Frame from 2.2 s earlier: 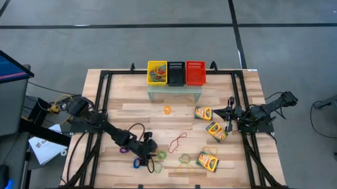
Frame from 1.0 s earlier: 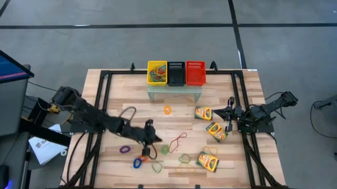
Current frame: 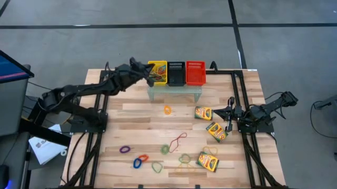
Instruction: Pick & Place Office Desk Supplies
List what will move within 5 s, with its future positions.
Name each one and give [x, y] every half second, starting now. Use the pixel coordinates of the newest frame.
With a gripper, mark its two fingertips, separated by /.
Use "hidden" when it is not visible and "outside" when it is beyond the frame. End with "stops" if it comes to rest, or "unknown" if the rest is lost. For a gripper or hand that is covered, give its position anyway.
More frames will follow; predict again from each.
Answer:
robot's left gripper: [155, 65]/[155, 65] [156, 68]/[159, 71] [149, 72]/[155, 79] [158, 84]/[161, 93] [171, 120]/[171, 130] [177, 128]/[178, 137] [180, 129]/[181, 138] [181, 127]/[183, 136] [184, 129]/[186, 137] [182, 130]/[184, 135] [183, 133]/[183, 133]

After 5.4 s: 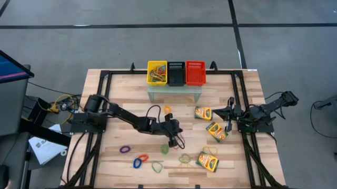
red rubber band: [179, 142] [176, 130] [174, 118] [166, 96] [158, 67] [157, 70] stops
robot's left gripper: [182, 131]/[182, 131] [181, 129]/[181, 129] [181, 119]/[181, 119] [170, 88]/[170, 88] [157, 59]/[157, 59] [155, 61]/[156, 62] [155, 61]/[161, 69] [168, 111]/[168, 122] [148, 119]/[149, 122] [138, 120]/[138, 120] [137, 120]/[137, 120]
robot's right gripper: [213, 111]/[213, 111] [213, 111]/[213, 111] [213, 111]/[213, 111] [213, 111]/[213, 111] [213, 111]/[213, 111] [213, 109]/[213, 109] [213, 109]/[213, 109] [213, 109]/[213, 109] [212, 107]/[213, 104] [204, 120]/[205, 116] [206, 139]/[207, 134]

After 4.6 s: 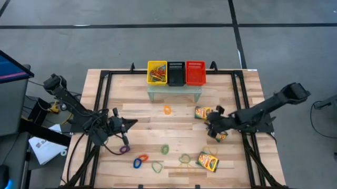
yellow rubber band: [210, 151] [210, 151] [210, 151] [210, 151] hidden hidden hidden [176, 121] stops
robot's left gripper: [138, 120]/[138, 120] [137, 120]/[137, 120] [137, 120]/[137, 121] [137, 120]/[137, 120] [137, 120]/[137, 121] [137, 120]/[137, 120] [137, 118]/[137, 119] [146, 115]/[149, 123] [167, 115]/[168, 125] [175, 116]/[177, 124] [176, 120]/[176, 120]
robot's right gripper: [204, 123]/[206, 119] [208, 142]/[209, 137] [212, 149]/[213, 144] [213, 147]/[213, 145] [209, 140]/[209, 140] [198, 133]/[198, 133] [188, 122]/[188, 122] [177, 117]/[177, 117] [174, 116]/[174, 116] stops

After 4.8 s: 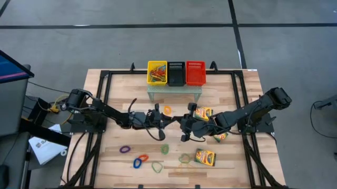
yellow rubber band: [174, 121] [173, 119] [151, 73] [154, 64] [155, 70] [155, 73] stops
robot's left gripper: [176, 119]/[176, 120] [174, 115]/[174, 115] [152, 69]/[153, 70] [154, 59]/[154, 59] [157, 64]/[160, 67] [154, 77]/[158, 85] [157, 127]/[157, 138] [144, 148]/[144, 159] [126, 146]/[128, 155] [126, 147]/[128, 156] [126, 151]/[127, 157]
robot's right gripper: [174, 117]/[174, 117] [183, 120]/[183, 116] [193, 121]/[194, 117] [196, 119]/[197, 115] [197, 120]/[197, 117] [196, 120]/[197, 116] [197, 120]/[197, 117] stops

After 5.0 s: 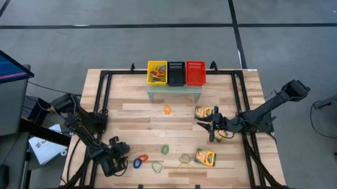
purple hair tie: hidden [127, 146] [143, 135] [167, 125] [176, 125] [185, 126] [186, 127] [185, 125] [183, 108] [182, 86] [180, 72]
robot's left gripper: [126, 151]/[127, 157] [125, 150]/[125, 151] [147, 138]/[147, 138] [169, 128]/[169, 129] [181, 137]/[181, 137] [185, 132]/[185, 132] [185, 132]/[184, 132] [185, 131]/[184, 132] [170, 127]/[168, 132] [146, 121]/[146, 124] [142, 124]/[141, 126]
robot's right gripper: [197, 123]/[197, 120] [197, 123]/[197, 120] [196, 122]/[197, 116] [195, 124]/[195, 115] [193, 121]/[193, 111] [192, 124]/[191, 114] [183, 127]/[182, 117] [182, 122]/[182, 121] [185, 103]/[186, 103] [186, 75]/[186, 75] [179, 68]/[179, 68]

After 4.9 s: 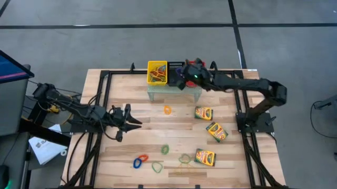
robot's right gripper: [179, 69]/[179, 69] [176, 70]/[176, 69] [174, 72]/[177, 68] [184, 72]/[187, 66] [203, 103]/[205, 97] [185, 120]/[188, 114] [167, 117]/[170, 109] [163, 114]/[166, 107] [164, 112]/[166, 109] [165, 112]/[165, 112] [170, 114]/[171, 110]

